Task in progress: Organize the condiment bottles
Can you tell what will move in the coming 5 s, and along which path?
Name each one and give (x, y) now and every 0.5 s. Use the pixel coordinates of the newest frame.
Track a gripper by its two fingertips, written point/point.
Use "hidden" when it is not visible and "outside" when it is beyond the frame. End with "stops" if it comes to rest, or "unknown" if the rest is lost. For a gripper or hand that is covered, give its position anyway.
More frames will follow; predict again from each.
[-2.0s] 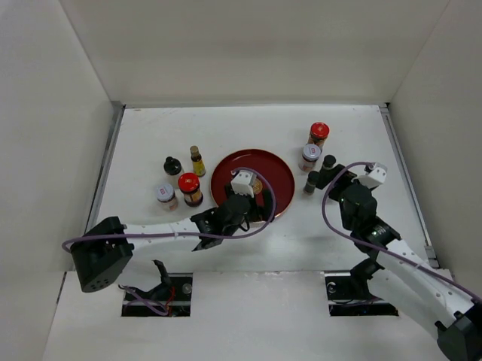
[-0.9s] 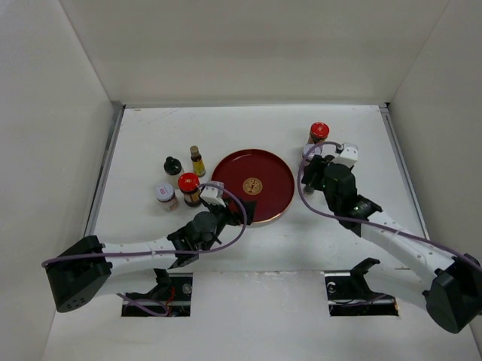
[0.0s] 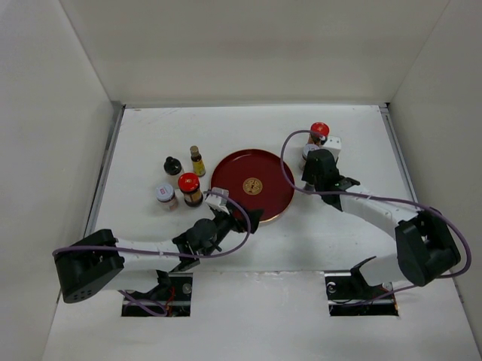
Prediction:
black-capped spice bottle: (311, 181) (301, 166) (275, 158) (262, 155) stops
black-capped spice bottle: hidden hidden (328, 166) (328, 166) (328, 166) (328, 166) hidden hidden hidden (273, 159) (273, 159)
robot's right gripper: (308, 169)/(320, 171) (309, 160)/(321, 162) (268, 142)/(280, 143) (256, 144)/(268, 144) (265, 143)/(284, 143) (321, 153)/(339, 158) (326, 160)/(341, 164) (327, 155)/(339, 158) (312, 137)/(325, 140) (274, 150)/(286, 150) (270, 152)/(282, 152)

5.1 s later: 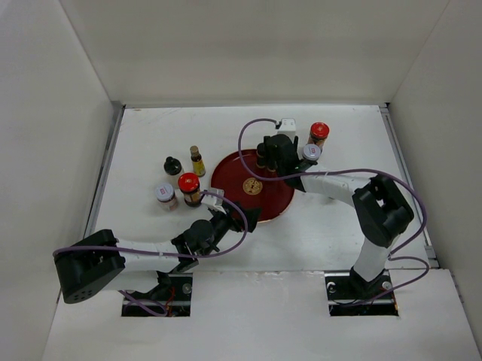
black-capped spice bottle: hidden hidden (334, 189) (334, 189) hidden hidden hidden (285, 169) stops
robot's right gripper: (268, 152)/(285, 152) (302, 151)/(311, 153) (335, 173)/(355, 184) (332, 177)/(346, 184) (320, 165)/(333, 169) (276, 160)/(289, 160) (276, 162)/(289, 162) (276, 161)/(297, 162) (303, 151)/(326, 156) (303, 151)/(320, 155) (312, 164)/(331, 169)

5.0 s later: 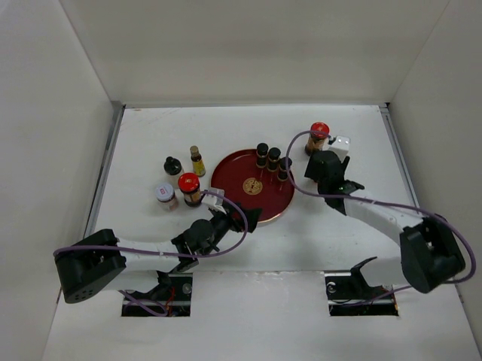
white-lidded jar: hidden (282, 188) (262, 178) (262, 174) stops
red-lidded sauce jar: (317, 139) (317, 139) (317, 139) (317, 139) (317, 139) (317, 139) (317, 139) (317, 146) (310, 165) (290, 179) (279, 183)
robot's left gripper: (239, 203)/(259, 208) (238, 202)/(258, 206) (229, 200)/(249, 202) (229, 200)/(248, 202) (230, 202)/(250, 205) stops
robot's right gripper: (312, 164)/(331, 169) (275, 181)/(294, 180) (251, 172)/(269, 170) (254, 170)/(273, 168) (281, 145)/(295, 146) (311, 128)/(336, 133) (309, 133)/(332, 138) (312, 134)/(330, 138) (303, 161)/(323, 163) (281, 175)/(302, 174) (270, 178)/(290, 178)

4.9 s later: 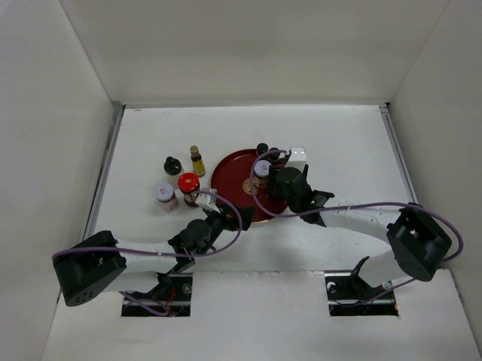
slim yellow-label bottle: (197, 161) (197, 161) (197, 161) (197, 161) (197, 161) (197, 161) hidden hidden (246, 149) stops
robot's left gripper: (233, 204)/(253, 206) (228, 194)/(249, 193) (192, 153)/(212, 143) (185, 146)/(200, 141) (187, 151)/(197, 148) (190, 152)/(196, 150) (196, 148)/(202, 147) (229, 128)/(236, 128) (241, 140)/(247, 140) (242, 139)/(248, 139) (241, 138)/(251, 139)
robot's right gripper: (270, 179)/(290, 178) (271, 166)/(296, 165) (283, 166)/(288, 166) (267, 178)/(285, 176) (267, 177)/(284, 176) (266, 177)/(283, 176) (267, 176)/(284, 175) (288, 169)/(306, 172) (292, 168)/(310, 172) stops

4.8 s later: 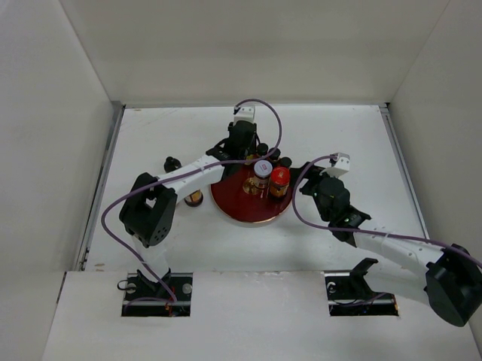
red-lidded sauce jar: (191, 190) (191, 190) hidden hidden hidden hidden hidden hidden hidden (231, 161) (231, 161)
robot's left gripper: (242, 141)/(248, 141) (238, 138)/(253, 138) (205, 154)/(226, 151) (175, 191)/(199, 185) (179, 190)/(202, 185) (180, 188)/(200, 183) (179, 187)/(196, 183) (194, 166)/(212, 164) (218, 162)/(235, 161) (221, 159)/(239, 158) (194, 155)/(217, 149)

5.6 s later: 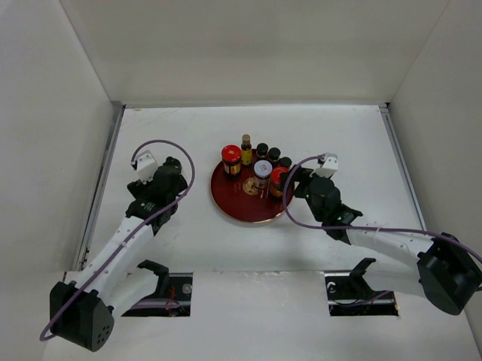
robot's left gripper: (149, 196)/(170, 183) (154, 198)/(174, 187) (158, 199)/(172, 191) (185, 186)/(201, 182) (218, 182)/(234, 181) (218, 183)/(233, 182) (212, 174)/(236, 173) (168, 170)/(191, 161) (159, 175)/(179, 165) (162, 171)/(174, 164) (176, 159)/(191, 153)

